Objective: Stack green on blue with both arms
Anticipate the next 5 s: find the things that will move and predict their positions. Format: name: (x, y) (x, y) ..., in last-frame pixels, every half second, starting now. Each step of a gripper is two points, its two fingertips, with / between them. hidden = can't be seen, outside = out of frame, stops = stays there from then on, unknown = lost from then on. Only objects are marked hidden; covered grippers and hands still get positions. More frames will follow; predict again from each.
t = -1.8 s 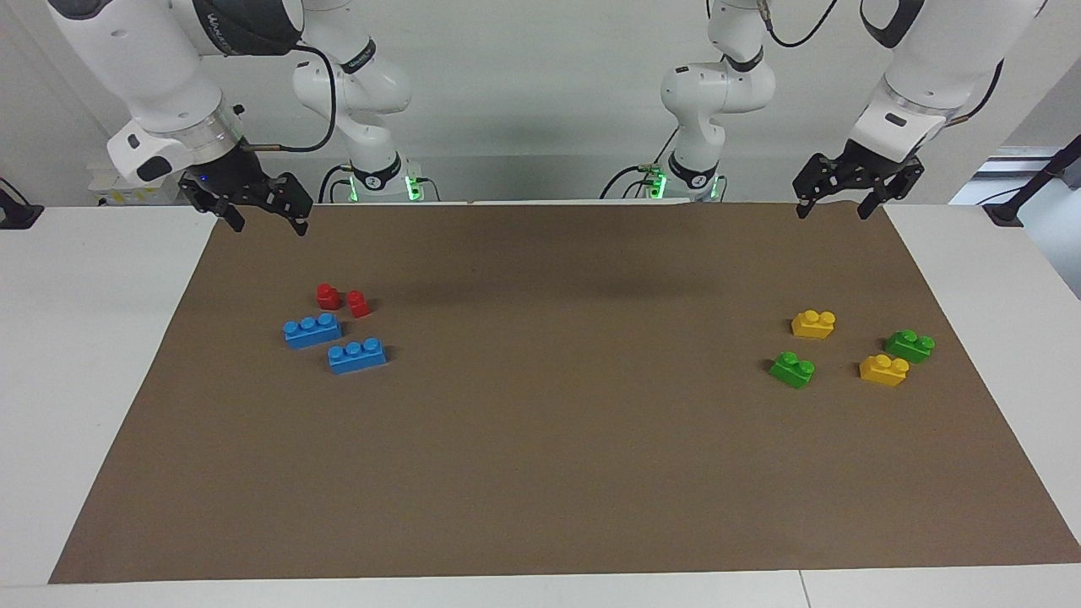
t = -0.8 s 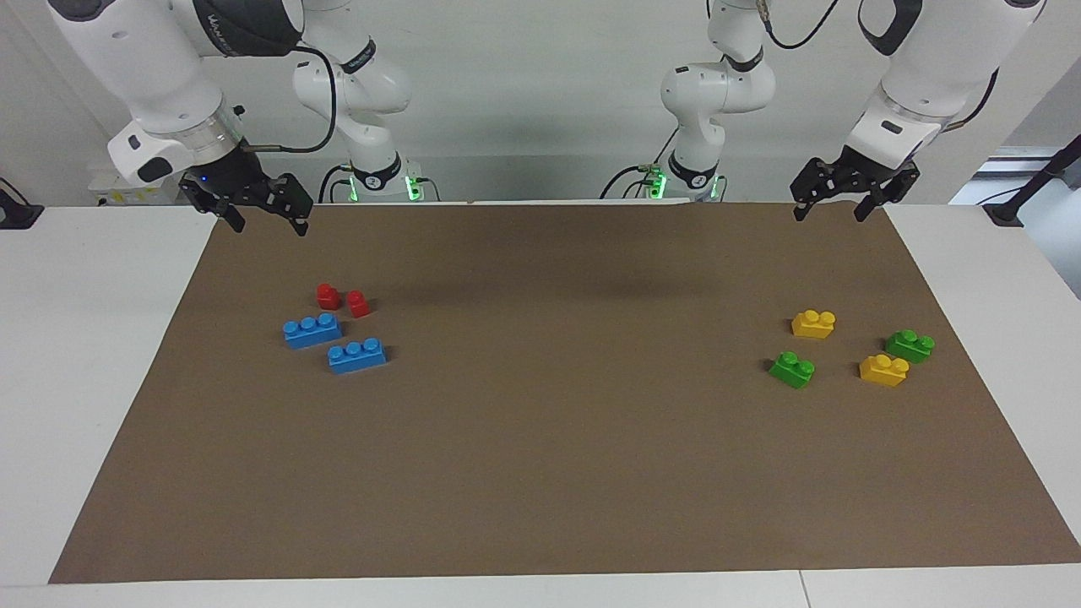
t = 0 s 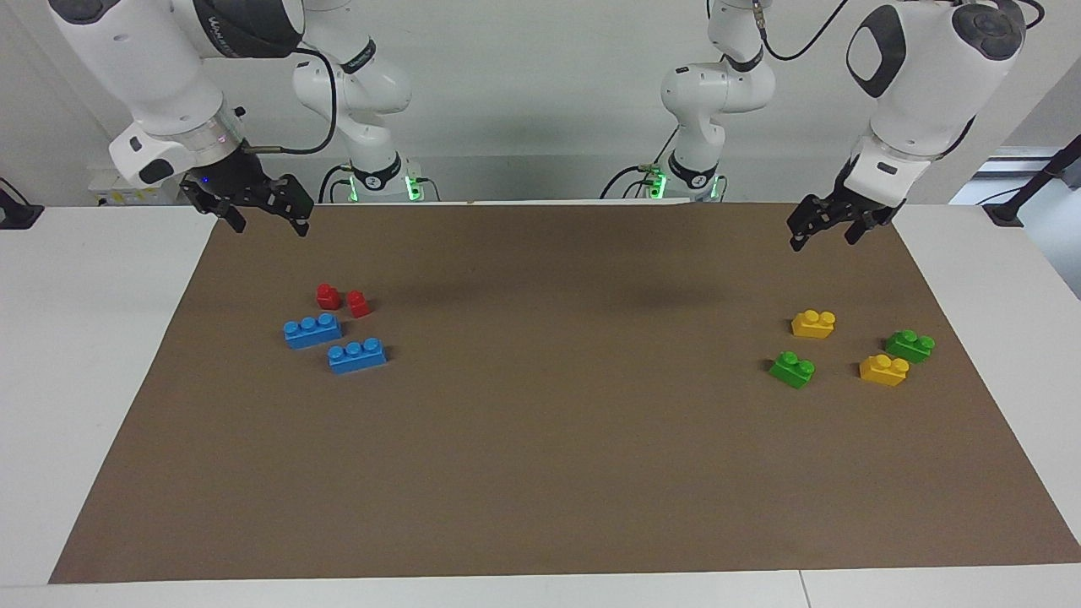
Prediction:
robot's left gripper: (799, 246)/(850, 239) (802, 285)/(842, 267) (815, 332)/(839, 305) (818, 362)/(832, 330) (816, 387)/(825, 353) (808, 397)/(815, 363) (803, 398)/(810, 365) (791, 394)/(803, 361) (790, 390)/(805, 358) (798, 391)/(811, 358) (800, 384)/(804, 372)
robot's right gripper: (244, 228)/(302, 231) (233, 249)/(289, 256) (253, 310)/(295, 331) (302, 328)/(322, 361) (322, 337)/(329, 375) (323, 341)/(325, 380) (326, 345)/(325, 385) (337, 336)/(339, 377) (334, 336)/(339, 376) (337, 341)/(341, 379) (342, 353)/(343, 375)

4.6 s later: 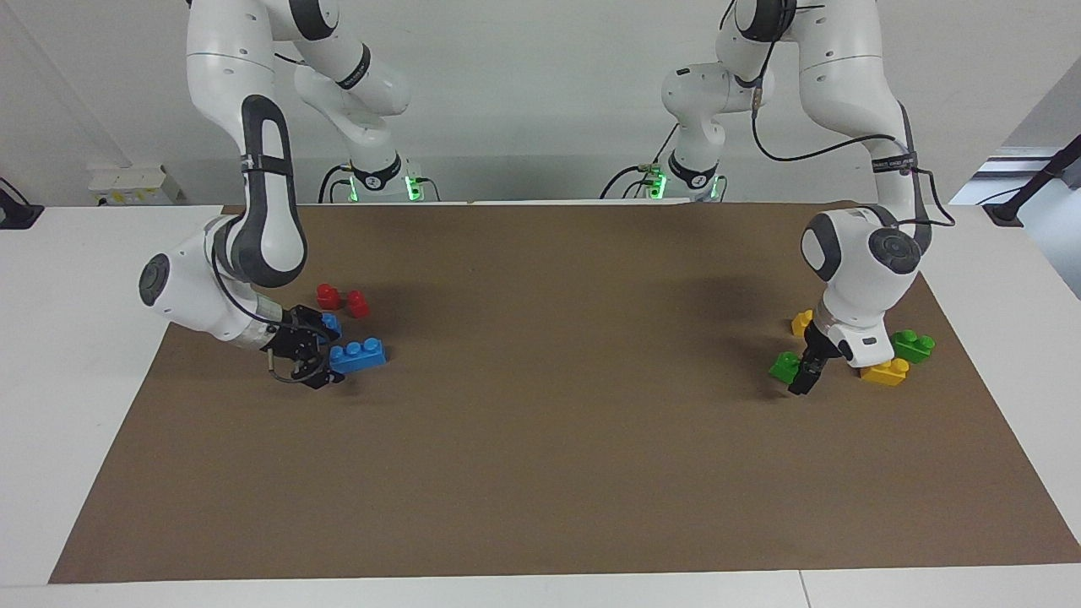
blue brick: (356, 355) (377, 358) (397, 361) (439, 365) (535, 349) (554, 346) (566, 346) stops
green brick: (789, 368) (788, 361) (788, 353) (780, 336) (732, 302) (677, 285) (609, 297) (586, 319) (579, 326) (574, 329) (572, 333)
robot's left gripper: (798, 391)/(811, 358) (800, 384)/(804, 372) (801, 383)/(805, 371) (793, 355)/(796, 342) (747, 319)/(748, 305) (698, 297)/(695, 283) (621, 307)/(618, 294) (600, 331)/(596, 318) (592, 339)/(588, 327) (587, 344)/(583, 332) (586, 346)/(582, 333)
robot's right gripper: (337, 341)/(341, 379) (343, 355)/(343, 373) (341, 361)/(340, 377) (423, 361)/(422, 378) (522, 347)/(522, 362) (538, 343)/(540, 357) (550, 344)/(552, 357) stops

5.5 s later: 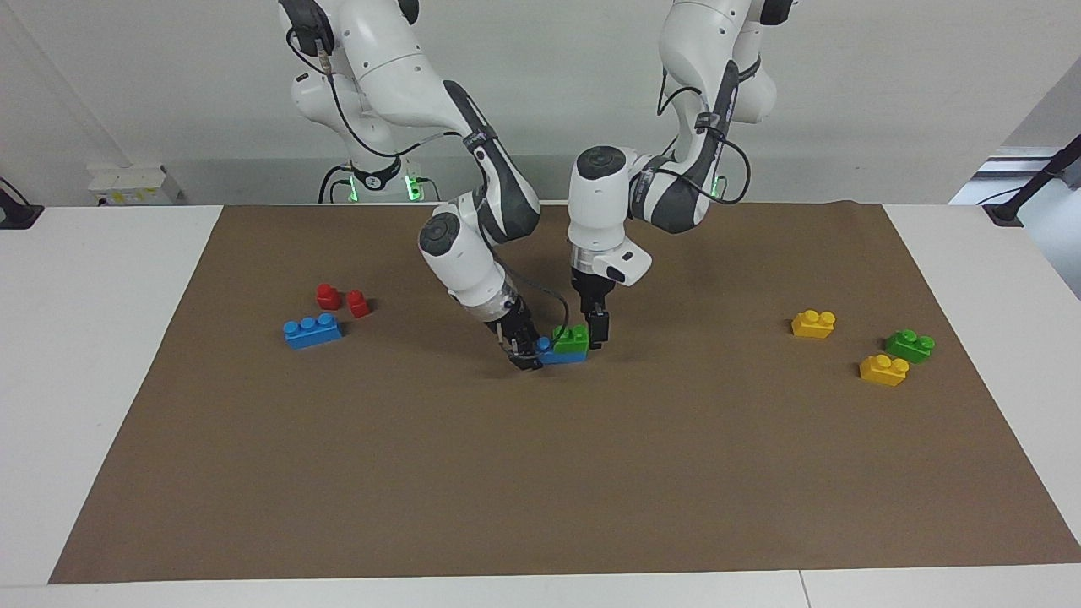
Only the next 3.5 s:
robot's left gripper: (596, 349)/(587, 315) (644, 353)/(640, 317) (709, 364)/(718, 327) (769, 355)/(795, 324) (802, 322)/(846, 303) (811, 256)/(863, 245) (811, 247)/(864, 240) (824, 236)/(880, 234)
robot's right gripper: (536, 342)/(539, 368) (499, 341)/(500, 379) (402, 335)/(419, 370) (319, 295)/(354, 317) (274, 243)/(327, 249) (240, 225)/(297, 228) stops

